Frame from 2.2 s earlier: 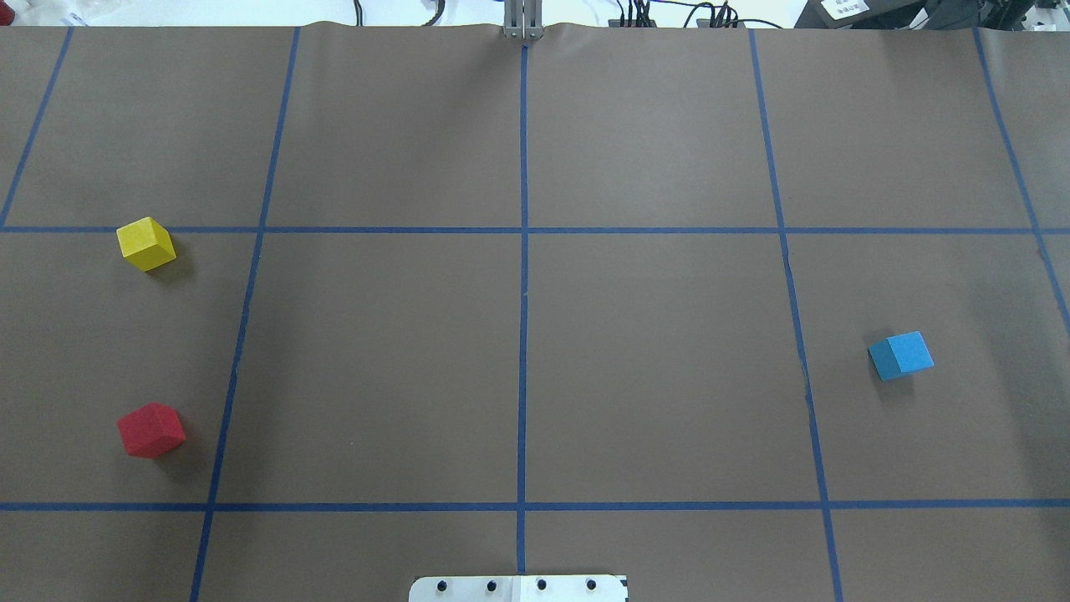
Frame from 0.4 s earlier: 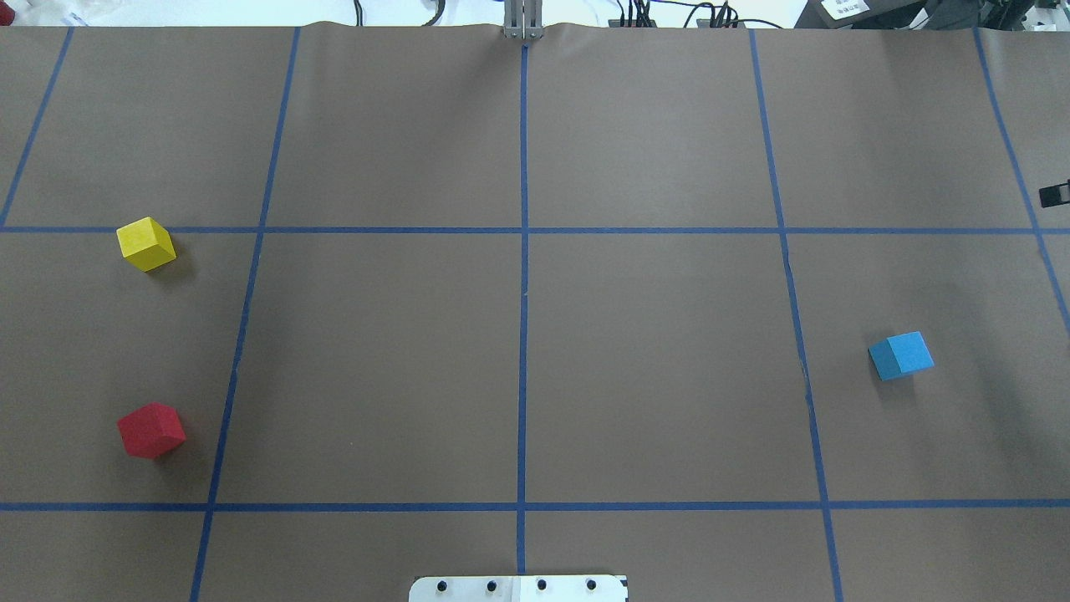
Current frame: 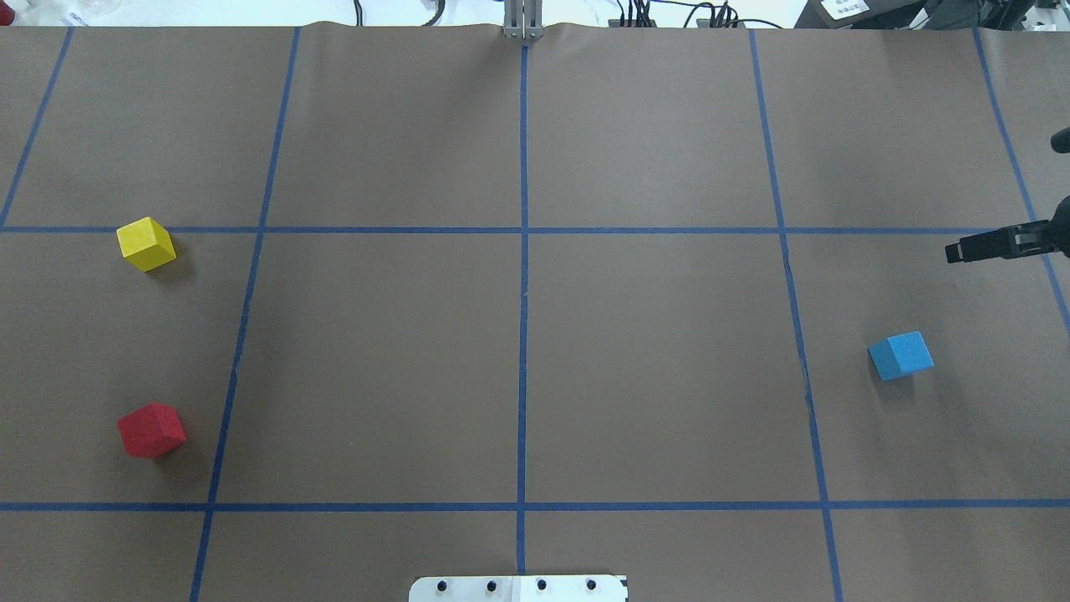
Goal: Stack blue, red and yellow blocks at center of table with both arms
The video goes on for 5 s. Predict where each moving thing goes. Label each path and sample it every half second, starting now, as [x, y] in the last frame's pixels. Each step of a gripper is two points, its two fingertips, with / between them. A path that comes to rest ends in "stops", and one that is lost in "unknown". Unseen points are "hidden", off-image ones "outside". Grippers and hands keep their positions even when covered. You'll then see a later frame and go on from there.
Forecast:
blue block: [899, 356] [899, 356] [899, 356] [899, 356] [887, 340] [800, 280] [641, 262] hidden [523, 303] stops
robot's right gripper: [946, 256]/[1005, 247] [893, 325]/[954, 315] [895, 363]/[953, 352] [875, 373]/[929, 361] [876, 373]/[907, 365] [785, 306]/[818, 300] [615, 266]/[651, 264] [500, 296]/[536, 297] [500, 315]/[536, 315] [493, 277]/[555, 279] [602, 133]/[670, 137]

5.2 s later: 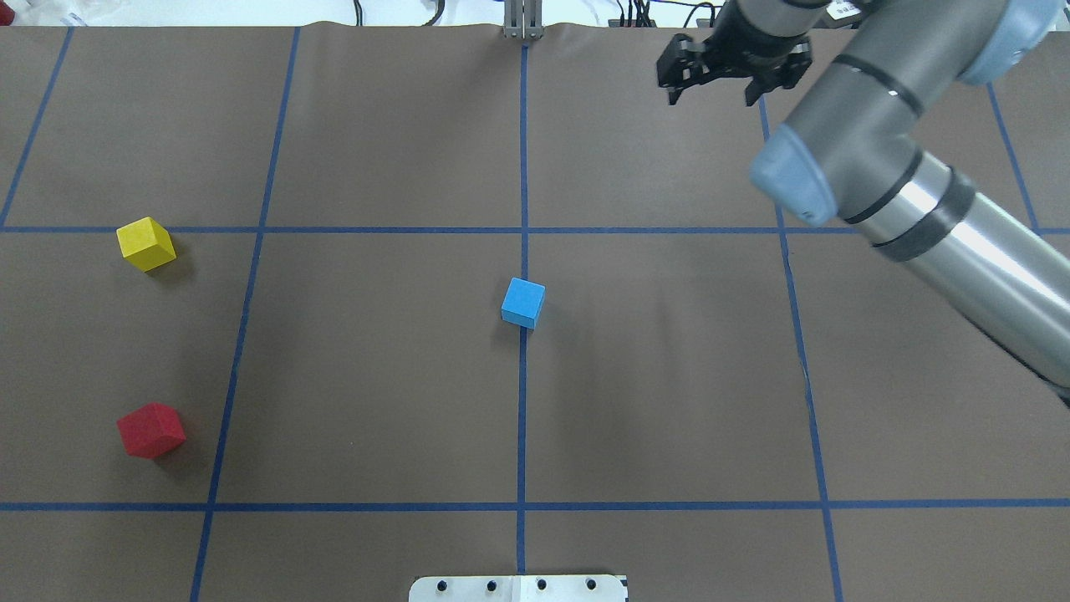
red block: [152, 430] [152, 430] [152, 430] [152, 430] [152, 430] [159, 429] [178, 395] [320, 302] [450, 251] [526, 266] [522, 277]
robot's left gripper: outside outside/[18, 244] [76, 298]/[112, 341] [114, 368]/[144, 417] [136, 398]/[163, 450] [151, 416]/[170, 455] [172, 380]/[190, 409] [289, 261]/[320, 280] [462, 238]/[500, 249] [515, 260]/[551, 270] [511, 273]/[546, 283]
robot's right gripper: [673, 102]/[743, 103] [907, 95]/[974, 80] [1066, 128]/outside outside outside outside outside outside stops

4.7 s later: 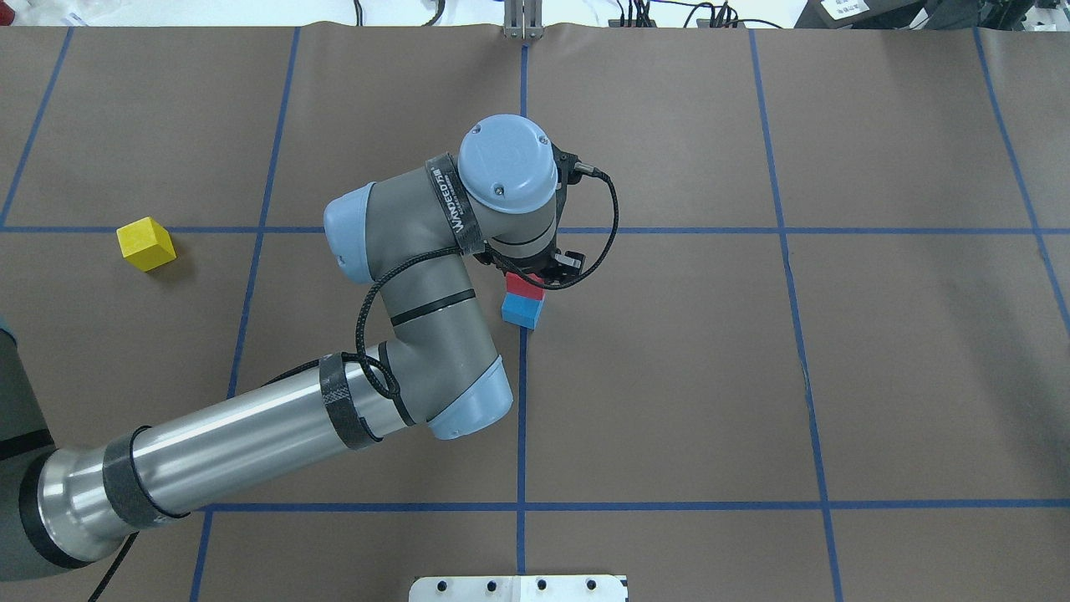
robot's left gripper: [513, 269]/[548, 278] [505, 276]/[540, 286] [507, 276]/[542, 285] [510, 282]/[544, 292] [513, 288]/[548, 299] [510, 288]/[545, 299] [509, 288]/[543, 298] [504, 281]/[547, 295] [472, 275]/[534, 297] [296, 237]/[352, 273] [120, 190]/[156, 237]

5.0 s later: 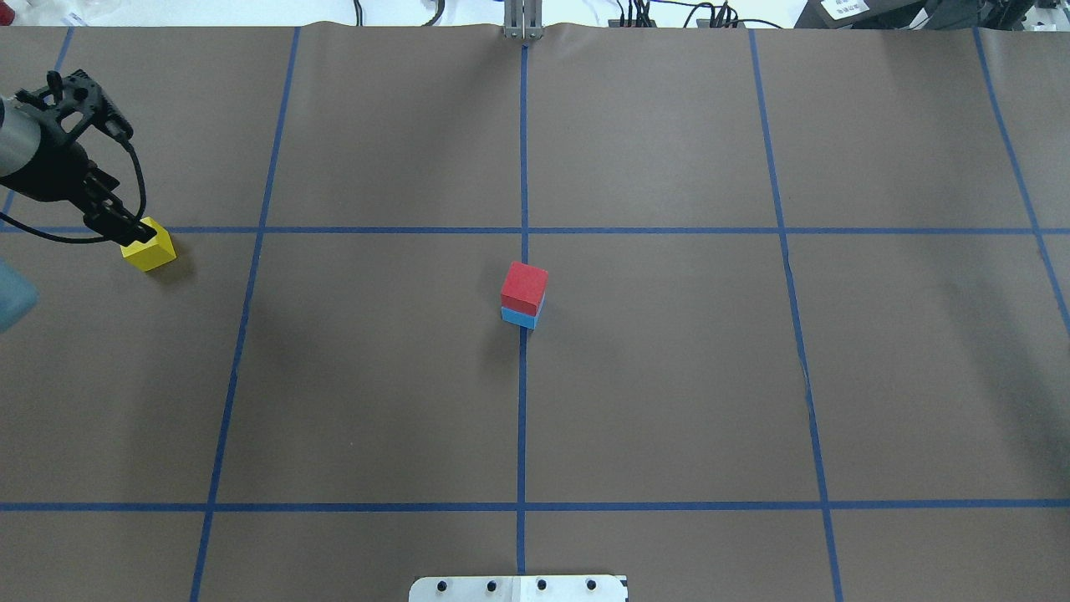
yellow block: [147, 244] [147, 244] [147, 244] [147, 244] [150, 247] [164, 250] [207, 211] [324, 198] [480, 251] [525, 272] [520, 276]
robot's left gripper: [118, 190]/[153, 237] [107, 197]/[131, 243] [109, 202]/[132, 246] [114, 208]/[138, 252] [147, 234]/[170, 274] [159, 240]/[176, 270] [199, 202]/[221, 221] [315, 184]/[350, 195] [473, 244]/[513, 254] [510, 262]/[550, 273] [504, 266]/[542, 279]

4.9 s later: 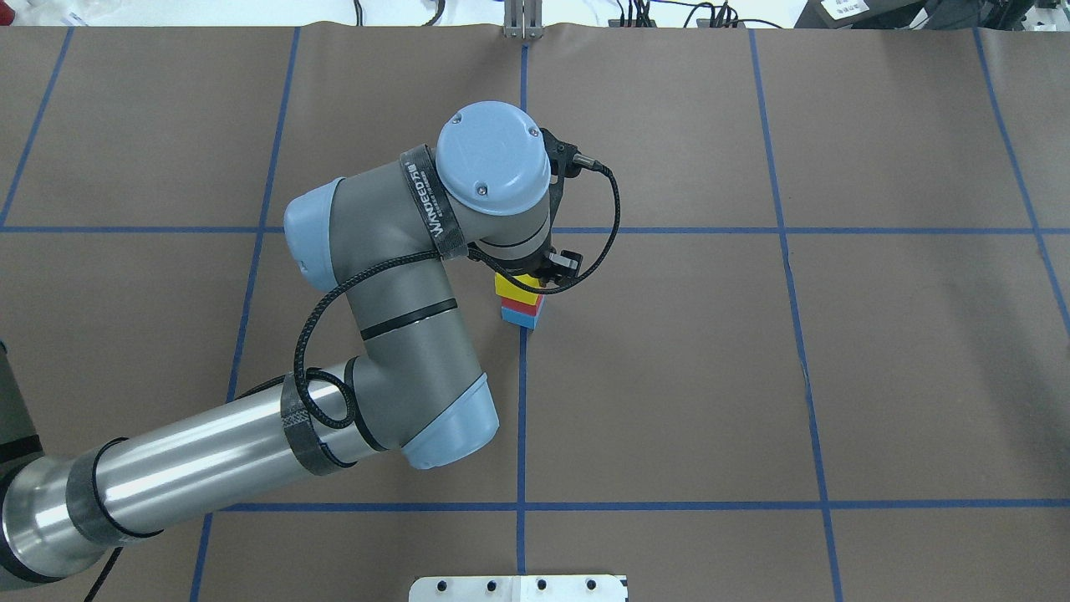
robot's left gripper: [505, 266]/[543, 278] [506, 266]/[544, 278] [506, 267]/[544, 279] [508, 267]/[546, 279] [511, 266]/[549, 278] [507, 264]/[554, 279] [486, 240]/[553, 262] [280, 170]/[345, 206] outside outside outside

